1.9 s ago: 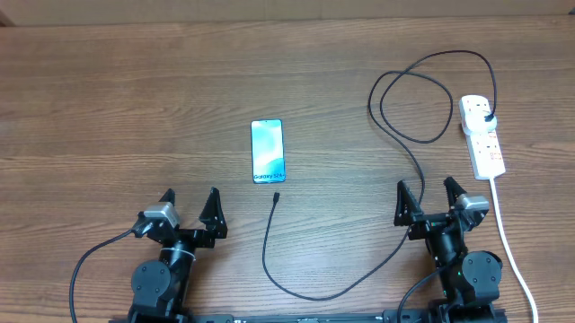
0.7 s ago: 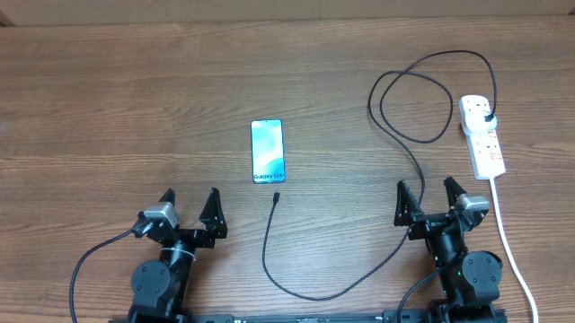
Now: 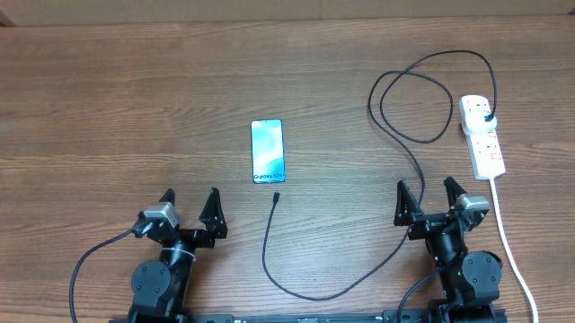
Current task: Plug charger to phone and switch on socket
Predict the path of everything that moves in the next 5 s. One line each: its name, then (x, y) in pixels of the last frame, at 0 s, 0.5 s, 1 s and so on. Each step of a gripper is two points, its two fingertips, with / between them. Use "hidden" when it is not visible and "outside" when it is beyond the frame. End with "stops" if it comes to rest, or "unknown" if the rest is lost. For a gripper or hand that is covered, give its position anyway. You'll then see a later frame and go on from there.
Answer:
robot's left gripper: (174, 190)/(215, 189) (174, 190)/(215, 189) (174, 190)/(215, 189) (174, 190)/(215, 189) (174, 190)/(215, 189) (180, 192)/(221, 193) (157, 211)/(207, 212) (162, 164)/(218, 159) (224, 153)/(229, 152) (273, 163)/(273, 163) (251, 147)/(296, 143)

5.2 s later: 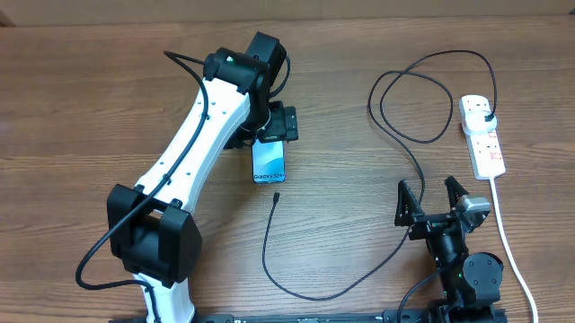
blue-screen Galaxy phone: (268, 151) (268, 151) (268, 151) (268, 151) (268, 151) (268, 151) (266, 156) (260, 171) (257, 179) stops
robot's left gripper: (243, 145)/(288, 138) (245, 152)/(286, 145) (248, 160)/(287, 155) (251, 155)/(290, 150) (247, 164)/(286, 161) (248, 160)/(287, 157) (246, 159)/(283, 156) (240, 184)/(273, 182) (240, 181)/(279, 178) stops

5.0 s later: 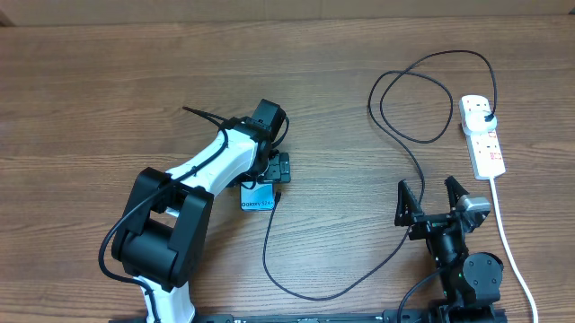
blue-screen Galaxy phone: (257, 179) (257, 179) (257, 179) (257, 179) (258, 178) (261, 177) (278, 185) (293, 189) (301, 192) (304, 192) (307, 191)
robot's left gripper: (239, 180)/(279, 177) (238, 184)/(278, 181) (239, 183)/(278, 181) (240, 183)/(277, 180) (243, 183)/(274, 181) (248, 184)/(277, 177) (270, 194)/(292, 180) (288, 200)/(310, 188) (292, 203)/(314, 192) (295, 205)/(318, 194) (296, 202)/(320, 193)
robot's right gripper: (404, 183)/(447, 179) (401, 183)/(443, 179) (381, 201)/(414, 192) (395, 204)/(431, 196) (386, 188)/(423, 189) (381, 202)/(417, 204) (361, 197)/(391, 206) (329, 203)/(355, 215) (298, 201)/(322, 208) (302, 203)/(319, 208) (309, 210)/(310, 210)

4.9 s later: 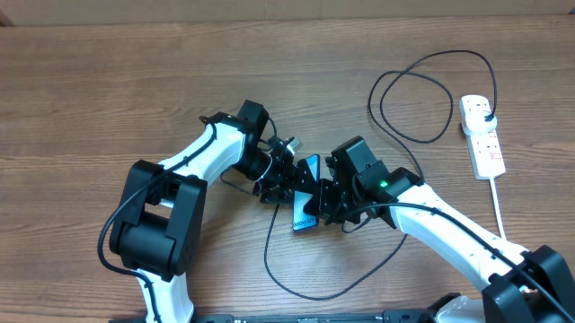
blue-screen Galaxy phone: (306, 193) (308, 186) (309, 153) (303, 132) (304, 133) (305, 134) (293, 157) (292, 183) (299, 208) (308, 208) (313, 202)
robot's left gripper: (296, 202)/(319, 193) (303, 190)/(322, 182) (311, 164)/(313, 153) (314, 133)/(315, 131) (315, 131)/(316, 130) (315, 130)/(316, 130) (304, 144)/(304, 144) (301, 205)/(302, 205) (309, 214)/(310, 213) (314, 212)/(314, 211) (321, 202)/(322, 201)
robot's right gripper: (308, 209)/(311, 210) (311, 199)/(311, 199) (311, 172)/(311, 172) (305, 157)/(305, 157) (306, 159)/(306, 159) (306, 163)/(306, 163) (325, 147)/(331, 154) (359, 167)/(389, 190) (370, 171)/(403, 194) stops

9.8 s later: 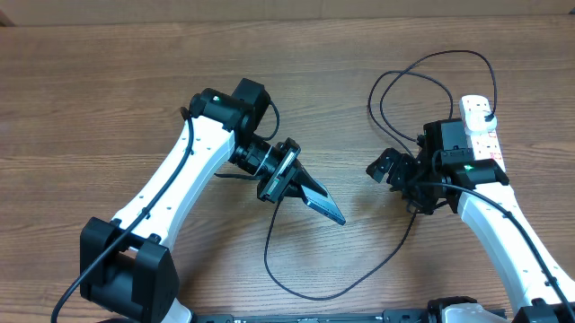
blue-screen Galaxy phone: (318, 195) (320, 193) (302, 195) (284, 196) (286, 189) (289, 181) (291, 173) (287, 164) (286, 158) (290, 158) (273, 145)
robot's left gripper: (324, 196)/(325, 195) (328, 193)/(329, 192) (301, 197)/(301, 197) (287, 192)/(287, 192) (290, 189)/(290, 189) (291, 180)/(291, 180) (294, 171)/(297, 171) (287, 150)/(287, 150) (294, 163)/(294, 163) (303, 156)/(303, 156) (284, 140)/(284, 140)

